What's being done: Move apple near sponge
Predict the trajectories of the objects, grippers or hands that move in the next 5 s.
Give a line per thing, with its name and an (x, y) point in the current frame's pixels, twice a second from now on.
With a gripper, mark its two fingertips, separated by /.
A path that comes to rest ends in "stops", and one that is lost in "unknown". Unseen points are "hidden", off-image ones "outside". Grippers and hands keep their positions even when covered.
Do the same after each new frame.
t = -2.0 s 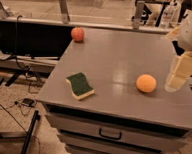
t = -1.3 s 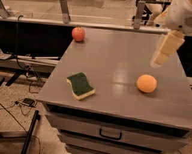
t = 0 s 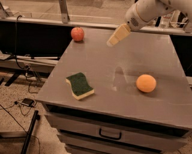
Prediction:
robot gripper with yellow fingers: (109, 45)/(110, 40) (107, 44)/(108, 39) (99, 41)/(101, 35) (90, 39)/(92, 33) (84, 40)/(86, 34) (78, 41)/(81, 34) (75, 42)/(78, 35) (71, 42)/(74, 34) (68, 42)/(71, 35) (68, 42)/(72, 34) (67, 44)/(71, 35)

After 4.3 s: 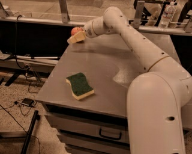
red apple: (78, 34) (77, 35) (73, 35) (73, 35) (72, 36) (70, 37) (69, 35) (68, 30) (72, 23) (78, 19) (83, 18)
robot gripper with yellow fingers: (69, 42)/(73, 34) (67, 43)/(71, 35) (66, 44)/(70, 36) (65, 46)/(69, 36) (66, 45)/(69, 37) (66, 43)/(68, 37) (66, 42)/(67, 35) (65, 37)/(67, 30) (69, 30)/(71, 23) (75, 26)/(76, 19) (80, 24)/(81, 17)

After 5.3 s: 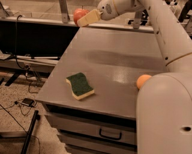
red apple: (82, 18) (86, 19) (94, 19) (99, 25) (101, 33) (103, 40) (107, 46) (105, 53) (100, 58) (97, 62) (95, 65)
robot gripper with yellow fingers: (79, 24)/(80, 17) (84, 26)/(84, 18) (93, 28)/(93, 19) (99, 36)/(98, 26) (102, 44)/(100, 33) (104, 50)/(101, 38) (110, 57)/(106, 43) (108, 64)/(103, 48) (104, 70)/(97, 54) (101, 73)/(93, 57) (100, 75)/(92, 60)

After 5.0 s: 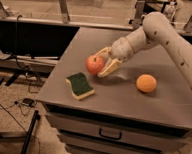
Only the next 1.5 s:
red apple: (95, 65) (94, 67) (92, 68) (92, 69)
robot gripper with yellow fingers: (100, 75)/(92, 60) (98, 77)/(90, 62) (98, 78)/(88, 62) (97, 78)/(88, 63)

